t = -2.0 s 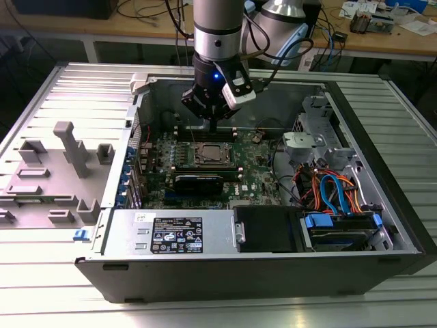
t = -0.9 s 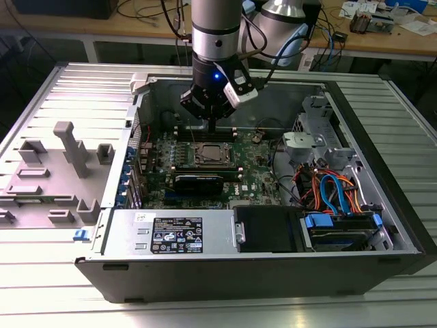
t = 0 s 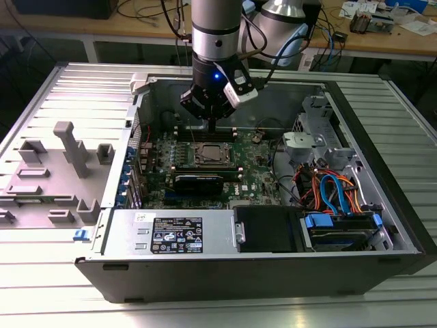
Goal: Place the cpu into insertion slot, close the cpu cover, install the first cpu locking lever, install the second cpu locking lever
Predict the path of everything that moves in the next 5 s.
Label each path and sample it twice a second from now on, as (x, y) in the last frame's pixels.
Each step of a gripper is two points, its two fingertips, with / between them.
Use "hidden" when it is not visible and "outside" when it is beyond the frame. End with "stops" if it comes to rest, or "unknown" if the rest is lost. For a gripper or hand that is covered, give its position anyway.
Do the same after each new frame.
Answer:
gripper: (210, 130)/(210, 130) (209, 130)/(209, 130) (206, 130)/(206, 130) (201, 130)/(200, 130) (196, 130)/(196, 130) (189, 131)/(189, 131) (182, 131)/(181, 131) (181, 129)/(181, 129) (182, 126)/(182, 126) (187, 126)/(187, 126) (195, 125)/(195, 125)

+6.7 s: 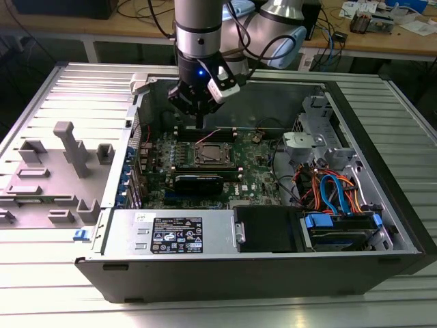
gripper: (199, 126)/(198, 126) (199, 127)/(198, 127) (200, 129)/(200, 129) (201, 131)/(200, 131) (202, 132)/(202, 132) (203, 133)/(203, 133) (204, 133)/(203, 133) (205, 132)/(205, 132) (207, 133)/(206, 133) (209, 134)/(209, 134) (212, 135)/(212, 135)

